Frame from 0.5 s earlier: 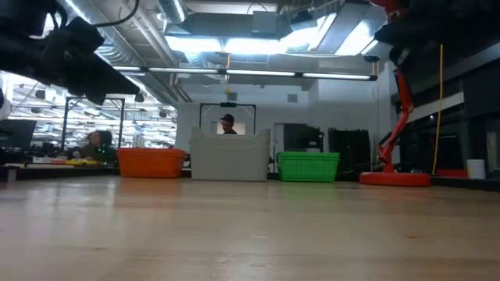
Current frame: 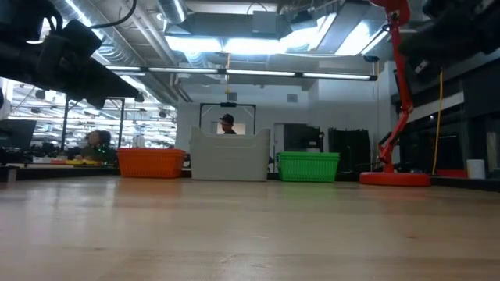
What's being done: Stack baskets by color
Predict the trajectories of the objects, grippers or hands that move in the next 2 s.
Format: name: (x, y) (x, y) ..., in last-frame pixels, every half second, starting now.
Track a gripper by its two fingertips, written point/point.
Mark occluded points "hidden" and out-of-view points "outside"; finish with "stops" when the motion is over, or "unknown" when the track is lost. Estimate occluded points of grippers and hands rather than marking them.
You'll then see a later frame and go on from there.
robot's right gripper: (400, 46)/(400, 46) (399, 78)/(399, 78) (415, 68)/(415, 68) stops

